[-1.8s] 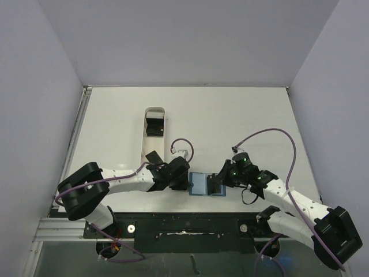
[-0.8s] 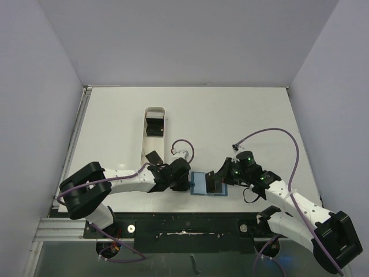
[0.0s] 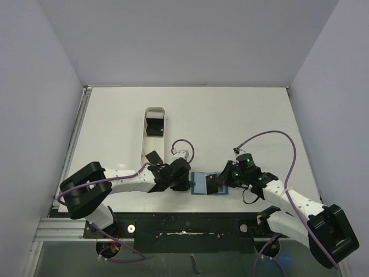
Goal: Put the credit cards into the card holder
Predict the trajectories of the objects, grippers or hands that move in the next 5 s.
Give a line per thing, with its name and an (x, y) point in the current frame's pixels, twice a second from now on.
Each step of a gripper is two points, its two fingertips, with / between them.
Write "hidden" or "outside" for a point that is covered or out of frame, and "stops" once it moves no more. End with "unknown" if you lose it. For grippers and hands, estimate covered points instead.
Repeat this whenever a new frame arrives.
robot's left gripper: (188, 187)/(189, 187) (189, 188)/(190, 188) (202, 180)/(206, 181) (196, 182)/(199, 182) (195, 181)/(197, 182) (195, 182)/(197, 182) (195, 182)/(197, 182) (195, 182)/(197, 182) (191, 186)/(193, 186) stops

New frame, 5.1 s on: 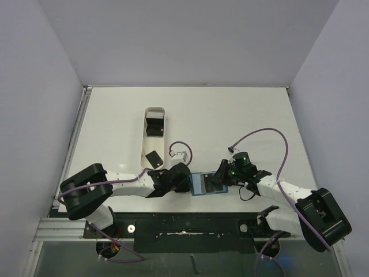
black credit card: (208, 184) (204, 184) (201, 184) stops
robot's left gripper: (191, 186)/(192, 186) (192, 186)/(192, 186) (192, 186)/(193, 186) (192, 186)/(193, 186) (191, 184)/(192, 184) (195, 180)/(196, 180) (195, 184)/(196, 184) stops
robot's right gripper: (211, 180)/(212, 181) (205, 181)/(208, 182) (202, 183)/(207, 183) (199, 183)/(205, 183) (203, 181)/(211, 180) (215, 172)/(225, 174) (213, 178)/(223, 180) (212, 179)/(222, 180) (212, 177)/(223, 179) (209, 177)/(219, 179) (205, 176)/(214, 178)

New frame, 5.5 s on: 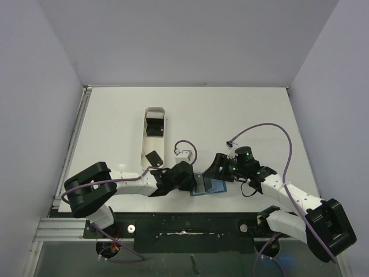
robot's left gripper: (195, 184)/(196, 184) (195, 184)/(196, 184) (195, 184)/(196, 184) (195, 184)/(196, 184) (195, 182)/(196, 182) (202, 184)/(202, 184) (199, 184)/(200, 184) (176, 162)/(181, 162) (147, 133)/(154, 135) (147, 112)/(153, 119) (150, 114)/(155, 121)
robot's right gripper: (204, 175)/(213, 177) (207, 178)/(209, 178) (205, 178)/(208, 178) (202, 177)/(206, 178) (198, 179)/(202, 181) (197, 177)/(203, 178) (197, 177)/(203, 178) (201, 177)/(208, 178) (207, 172)/(215, 173) (208, 172)/(216, 172) (208, 169)/(217, 170)

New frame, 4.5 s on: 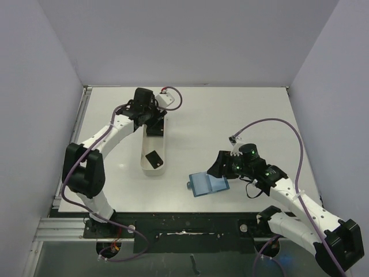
black credit card: (155, 122) (155, 122) (155, 122) (155, 122) (155, 121) (156, 120) (155, 119) (173, 127) (188, 145) (199, 163) (204, 176)
robot's left gripper: (148, 112)/(154, 119) (150, 113)/(155, 120) (151, 114)/(155, 120) (151, 113)/(154, 118) (152, 114)/(153, 115) (152, 113)/(152, 113) (154, 109)/(154, 109) (172, 122)/(172, 122) (185, 149)/(185, 149) (195, 164)/(195, 164) (200, 177)/(200, 177)
robot's right gripper: (208, 172)/(217, 172) (208, 169)/(217, 170) (209, 169)/(218, 170) (210, 169)/(219, 169) (210, 168)/(219, 169) (211, 167)/(219, 168) (215, 167)/(224, 168) (221, 171)/(229, 172) (220, 176)/(225, 177) (220, 182)/(223, 183) (218, 183)/(222, 185)

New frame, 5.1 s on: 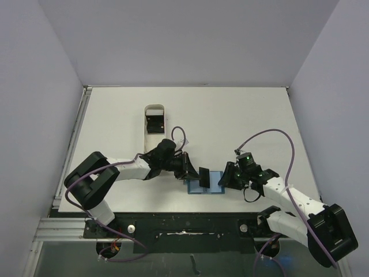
robot's left gripper: (200, 178)/(200, 178) (200, 178)/(200, 178) (200, 182)/(200, 182) (200, 184)/(200, 184) (198, 185)/(198, 185) (198, 184)/(198, 184) (199, 183)/(199, 183) (200, 184)/(200, 184) (199, 186)/(199, 186) (202, 184)/(202, 184) (200, 181)/(202, 180)

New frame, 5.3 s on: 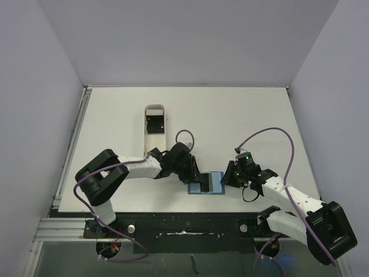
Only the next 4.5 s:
black credit card: (206, 182) (211, 183) (215, 183) stops
robot's left gripper: (200, 181)/(203, 180) (206, 181)/(207, 181) (210, 182)/(211, 182) (206, 180)/(212, 179) (187, 152)/(194, 155) (150, 121)/(158, 126) (148, 111)/(155, 119) (151, 114)/(155, 121) (150, 111)/(152, 117) (150, 113)/(151, 115)
robot's right gripper: (221, 182)/(223, 182) (221, 183)/(222, 183) (220, 183)/(222, 183) (221, 181)/(225, 182) (222, 173)/(228, 174) (221, 174)/(227, 175) (220, 171)/(226, 173) (216, 172)/(223, 173) stops

